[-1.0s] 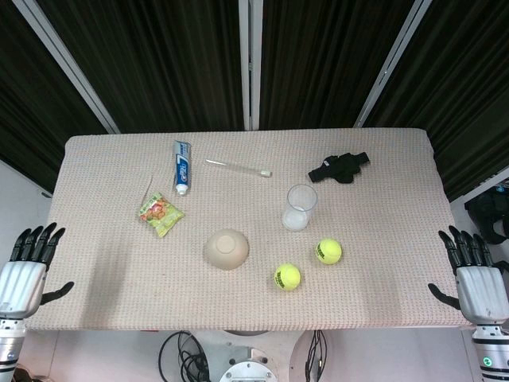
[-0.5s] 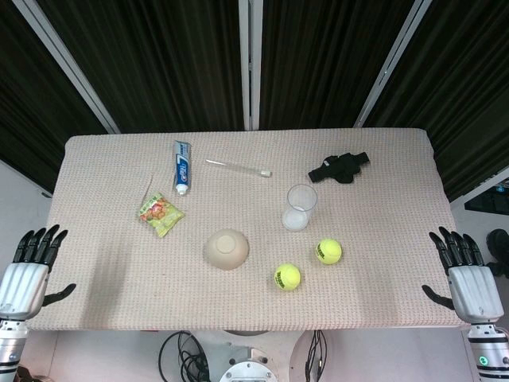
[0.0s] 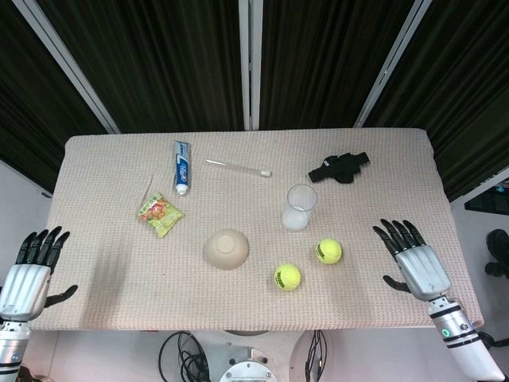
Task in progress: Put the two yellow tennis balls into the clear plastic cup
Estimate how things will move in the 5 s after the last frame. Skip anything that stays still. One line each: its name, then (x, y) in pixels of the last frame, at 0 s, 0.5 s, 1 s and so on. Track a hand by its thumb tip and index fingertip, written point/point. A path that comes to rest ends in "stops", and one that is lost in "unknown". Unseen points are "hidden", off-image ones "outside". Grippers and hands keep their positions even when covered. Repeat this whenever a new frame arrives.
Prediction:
yellow tennis ball: (328, 251) (328, 251) (328, 253) (326, 248) (344, 204) (321, 188) (310, 192) (298, 216) stops
left robot hand: (77, 286)/(69, 232) (72, 290)/(64, 236) (72, 290)/(62, 236) (70, 290)/(60, 235) (71, 290)/(61, 236) (69, 291)/(59, 236) (68, 291)/(57, 237) (68, 292)/(57, 237) (65, 293)/(53, 238) (64, 295)/(51, 240) (61, 294)/(48, 240)
right robot hand: (383, 277)/(373, 227) (340, 271)/(322, 229) (333, 267)/(321, 240) (330, 262)/(319, 235) (345, 219)/(339, 186) (322, 203)/(314, 172) (313, 207)/(302, 177) (307, 213)/(294, 160) (289, 279)/(256, 239) (297, 296)/(263, 260) (293, 294)/(264, 263)

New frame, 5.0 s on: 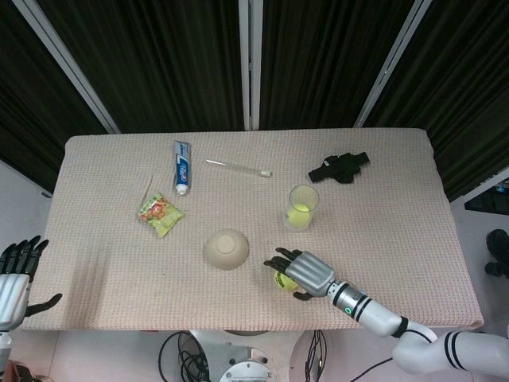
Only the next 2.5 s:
yellow tennis ball: (287, 277) (286, 260) (292, 219) (309, 194) (302, 199) (302, 204)
right robot hand: (293, 294)/(264, 263) (289, 274)/(268, 248) (292, 233)/(278, 207) (309, 209)/(298, 177) (318, 220)/(305, 173) (383, 250)/(379, 200)

